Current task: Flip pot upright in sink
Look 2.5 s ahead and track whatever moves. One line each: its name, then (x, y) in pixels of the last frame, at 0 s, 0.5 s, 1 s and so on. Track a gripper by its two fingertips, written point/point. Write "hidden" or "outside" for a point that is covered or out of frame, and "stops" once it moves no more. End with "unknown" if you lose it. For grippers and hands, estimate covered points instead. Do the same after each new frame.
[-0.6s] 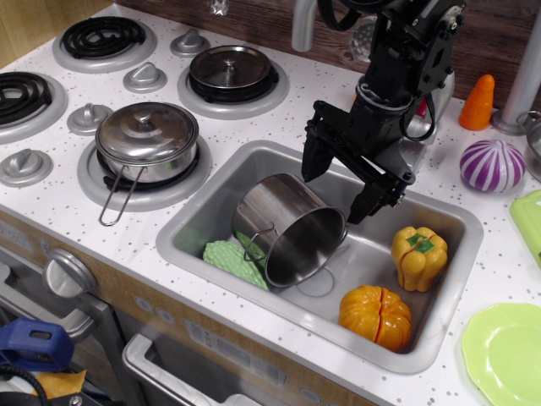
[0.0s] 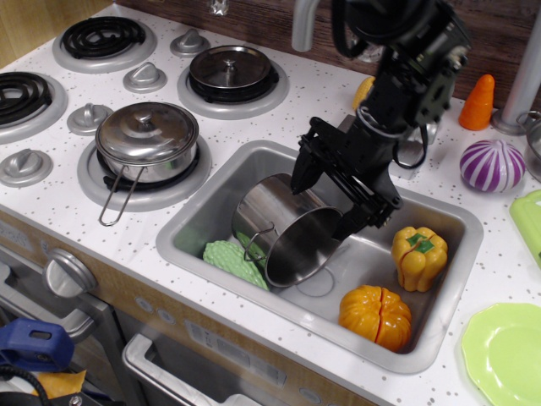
steel pot with two handles: (289, 229) (289, 229) (289, 229) (286, 231) (299, 245) (311, 244)
black robot gripper: (294, 192)/(334, 239) (284, 193)/(313, 247) (260, 188)/(278, 247) (249, 187)/(268, 236) (254, 201)/(265, 228) (263, 199)/(270, 214)

